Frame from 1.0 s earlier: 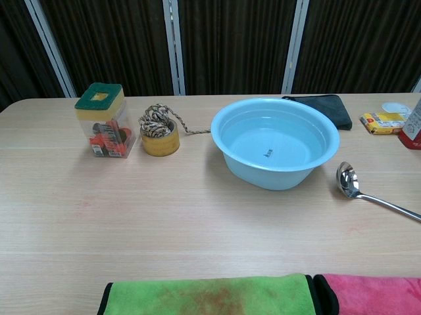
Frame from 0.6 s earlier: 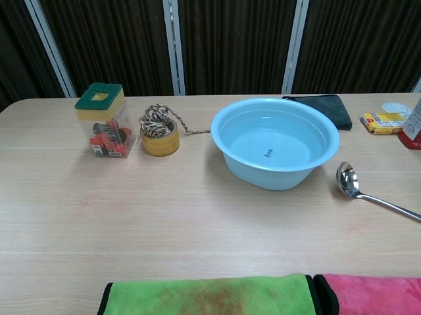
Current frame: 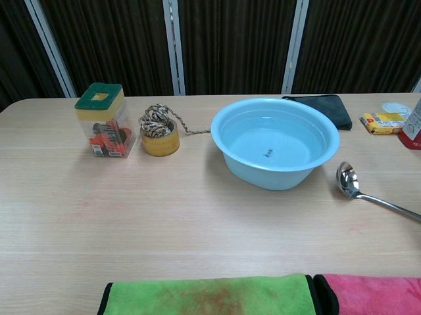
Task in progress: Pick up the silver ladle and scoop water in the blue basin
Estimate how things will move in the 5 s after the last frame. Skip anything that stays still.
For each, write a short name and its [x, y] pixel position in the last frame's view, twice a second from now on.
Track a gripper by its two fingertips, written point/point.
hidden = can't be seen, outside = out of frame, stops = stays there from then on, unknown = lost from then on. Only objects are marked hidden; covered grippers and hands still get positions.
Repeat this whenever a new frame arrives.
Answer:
silver ladle: [378, 198] [378, 198] [378, 198] [378, 198] [378, 198] [378, 198] [378, 198] [387, 217] [389, 226] [392, 226] [393, 224]
robot gripper with orange fingertips: outside [405, 177]/[420, 201] [390, 179]/[404, 202] [395, 190]/[407, 213] [399, 197]/[410, 220] [397, 202]/[408, 222] [407, 208]/[416, 222] [418, 214]/[420, 221] [420, 211]/[420, 219] outside outside

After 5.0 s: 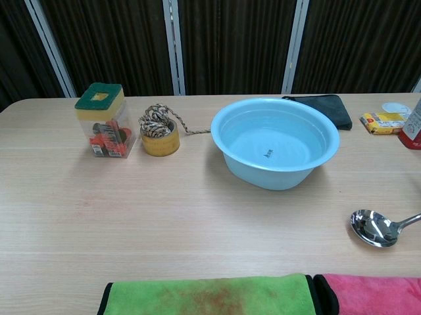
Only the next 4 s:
silver ladle: [393, 224] [397, 197] [393, 160] [370, 136] [348, 128] [327, 137] [313, 148] [310, 147] [307, 129]
robot gripper with orange fingertips: outside outside outside [420, 99]/[420, 107] [394, 102]/[393, 109] [361, 119]/[359, 126] [342, 135]/[341, 142] [337, 133]/[337, 141] [337, 116]/[335, 123]

